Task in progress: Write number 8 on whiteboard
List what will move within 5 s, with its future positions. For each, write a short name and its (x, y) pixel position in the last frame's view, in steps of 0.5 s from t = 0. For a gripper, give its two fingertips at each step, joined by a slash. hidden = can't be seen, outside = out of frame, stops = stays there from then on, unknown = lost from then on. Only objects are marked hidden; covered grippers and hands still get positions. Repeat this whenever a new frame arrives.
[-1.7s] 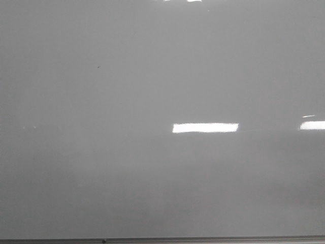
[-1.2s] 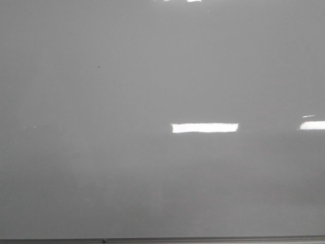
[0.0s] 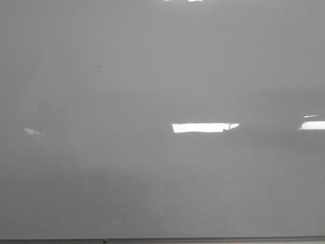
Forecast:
whiteboard marker with red attachment: hidden hidden hidden hidden hidden hidden hidden hidden (72, 52) (80, 39) (85, 29)
left gripper: outside outside outside outside outside outside outside outside (82, 71)/(75, 73) (92, 59)/(88, 65) (99, 50)/(99, 60)

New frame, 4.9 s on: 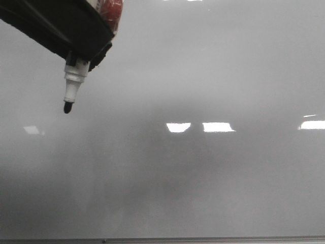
whiteboard marker with red attachment: (87, 26) (75, 36) (76, 36) (87, 33) (106, 31) (156, 33) (185, 33) (152, 25) (142, 38) (149, 70) (150, 100)
left gripper: (102, 47)/(102, 57) (90, 62)/(89, 70) (91, 63)/(90, 69) (95, 56)/(95, 61) (97, 51)/(100, 55) outside outside outside outside outside outside
right gripper: outside outside outside outside outside outside (203, 21)/(201, 12) (167, 13)/(165, 6) (155, 28)/(153, 21) (161, 58)/(159, 51) (161, 86)/(159, 78)

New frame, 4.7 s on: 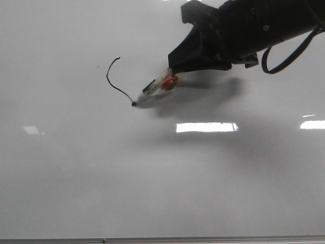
whiteboard marker with red attachment: (159, 81) (143, 111) (135, 89) (138, 68) (139, 30) (137, 17) (136, 9) hidden hidden hidden hidden
right gripper: (172, 69)/(170, 62) (153, 97)/(151, 89) (144, 73)/(142, 65) (147, 53)/(145, 45) (149, 15)/(147, 8) outside outside outside outside outside outside

